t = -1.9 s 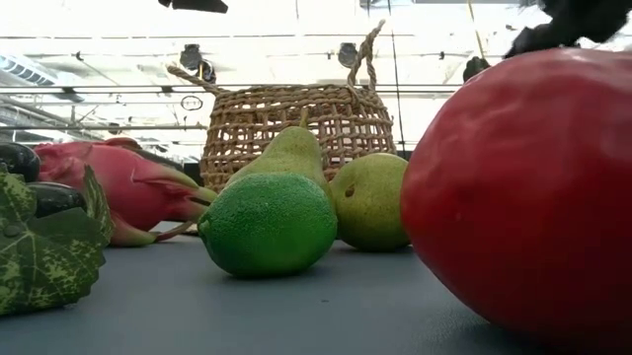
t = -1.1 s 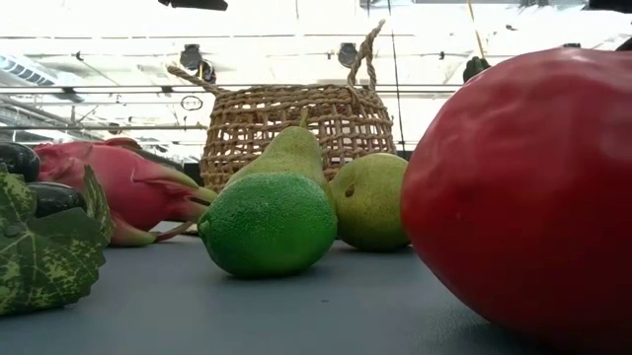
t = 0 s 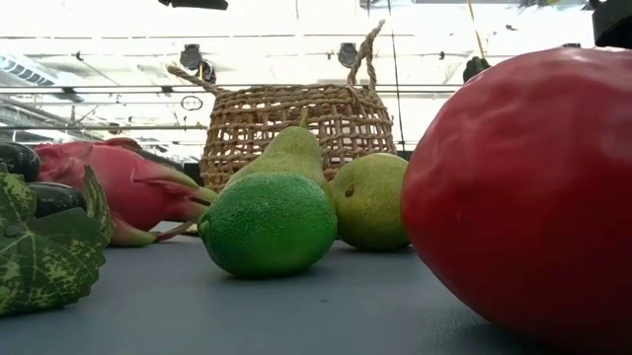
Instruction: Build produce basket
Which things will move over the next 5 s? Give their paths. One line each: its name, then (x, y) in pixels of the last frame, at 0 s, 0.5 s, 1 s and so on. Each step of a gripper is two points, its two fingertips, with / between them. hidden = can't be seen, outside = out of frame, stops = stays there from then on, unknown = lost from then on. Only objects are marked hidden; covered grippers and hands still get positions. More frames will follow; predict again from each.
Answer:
small red apple: hidden hidden hidden hidden (600, 69) (505, 32) hidden hidden (279, 0) (264, 12) (273, 38)
robot's left gripper: (230, 5)/outside (230, 5)/outside (230, 5)/outside (230, 5)/outside (230, 4)/outside (230, 4)/outside (230, 5)/outside outside outside outside outside
robot's right gripper: outside outside outside outside (630, 78)/(630, 78) outside outside outside outside outside (280, 16)/(280, 16)

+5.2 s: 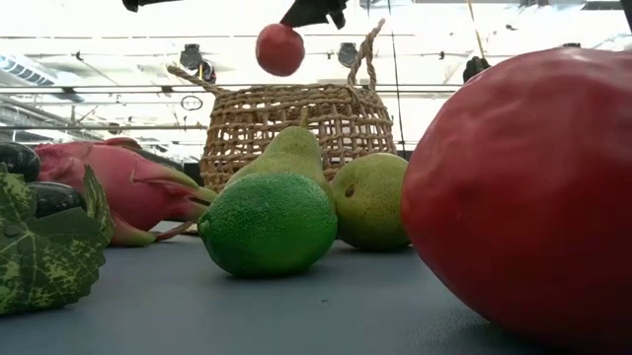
small red apple: (279, 50) (285, 84) (267, 80) (262, 90) (273, 120) (273, 145) (273, 147) (273, 147) (273, 170) hidden hidden
robot's right gripper: (284, 28)/(284, 28) (287, 62)/(287, 62) (274, 61)/(275, 61) (270, 57)/(270, 57) (275, 107)/(275, 107) (273, 128)/(274, 128) (277, 131)/(277, 131) (277, 129)/(280, 132) (278, 53)/(283, 64) (292, 34)/(297, 47) outside

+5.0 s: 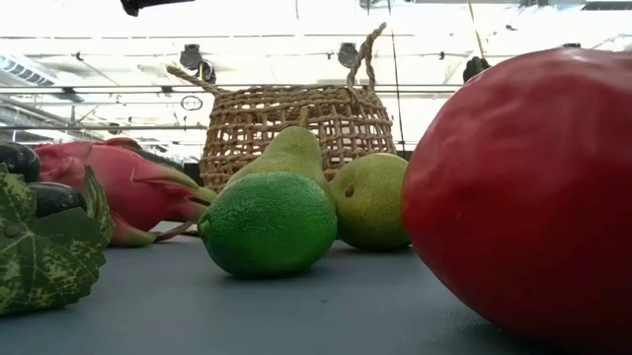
green pear: (281, 192) (281, 192) (281, 192) (281, 192) (281, 192) (281, 192) (281, 192) (281, 192) (283, 191) (291, 179) (297, 88)
robot's left gripper: outside outside outside (149, 16)/outside (191, 37)/outside (263, 82)/(262, 51) (286, 107)/(302, 80) (311, 117)/(323, 97) (310, 122)/(315, 114) (321, 111)/(321, 110) (316, 18)/(316, 17)
robot's right gripper: outside outside outside outside outside outside outside/(445, 0) stops

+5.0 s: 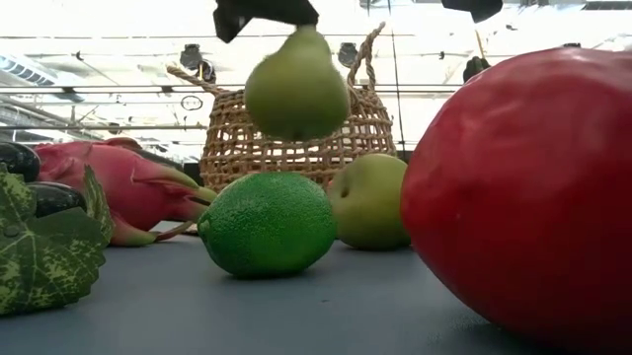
green pear: (297, 88) (299, 36) (301, 31) (307, 45) (310, 75) (307, 104) (304, 133) (295, 158) (294, 181) (293, 192) (293, 193)
robot's left gripper: (316, 18)/(316, 17) outside outside (307, 8)/(307, 8) (314, 37)/(314, 37) (313, 59)/(313, 59) (313, 102)/(314, 102) (306, 123)/(306, 123) (306, 132)/(310, 131) (300, 113)/(311, 111) (297, 41)/(305, 34)
robot's right gripper: outside/(446, 4) outside/(446, 4) outside/(445, 2) outside/(442, 5) outside/(440, 9) (448, 1)/(444, 6) (448, 4)/(446, 6) (448, 3)/(445, 6) (448, 4)/(445, 6) (448, 3)/(445, 6) (450, 15)/(447, 18)

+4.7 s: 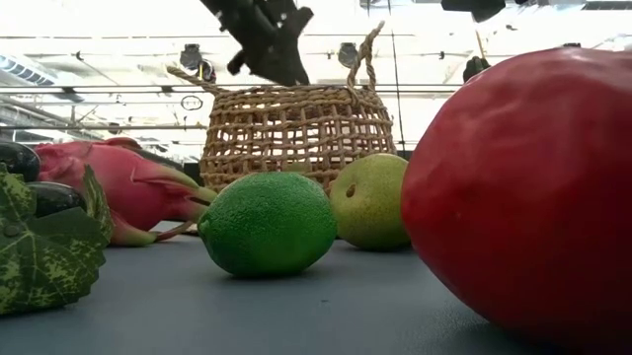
yellow-green pear: (377, 202) (377, 202) (377, 202) (377, 202) (373, 202) (370, 201) (368, 201) (364, 200) (356, 168) (338, 31) hidden
robot's left gripper: (298, 86)/(308, 82) (291, 18)/(297, 12) (282, 25)/(287, 21) (286, 19)/(291, 14) (286, 19)/(291, 13) (286, 19)/(291, 14) (286, 19)/(291, 14) (286, 19)/(291, 14) (286, 13)/(291, 7) (257, 26)/(262, 23) outside
robot's right gripper: (448, 3)/(446, 6) (462, 37)/(455, 44) (440, 125)/(417, 139) (431, 219)/(412, 220) (438, 252)/(417, 247) (436, 250)/(415, 247) (434, 258)/(417, 255) (421, 265)/(416, 264) (396, 208)/(396, 208) (373, 85)/(373, 85) outside

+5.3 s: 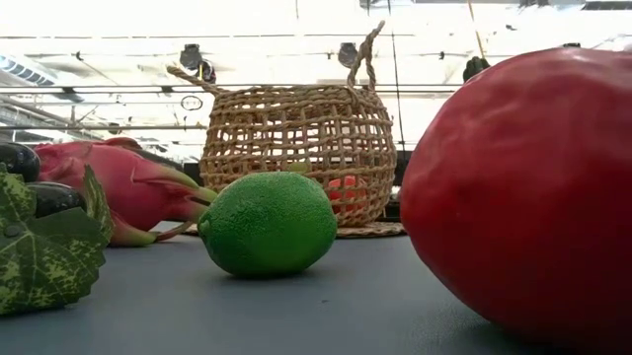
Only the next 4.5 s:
yellow-green pear: hidden hidden (275, 16) (279, 51) (282, 85) (285, 120) (290, 128) (290, 129) (278, 190) (276, 194)
robot's right gripper: outside outside (306, 39)/(306, 39) (319, 86)/(319, 86) (316, 125)/(316, 125) (320, 143)/(320, 143) (323, 150)/(323, 150) (323, 150)/(324, 150) (317, 143)/(319, 143) (314, 65)/(316, 68)

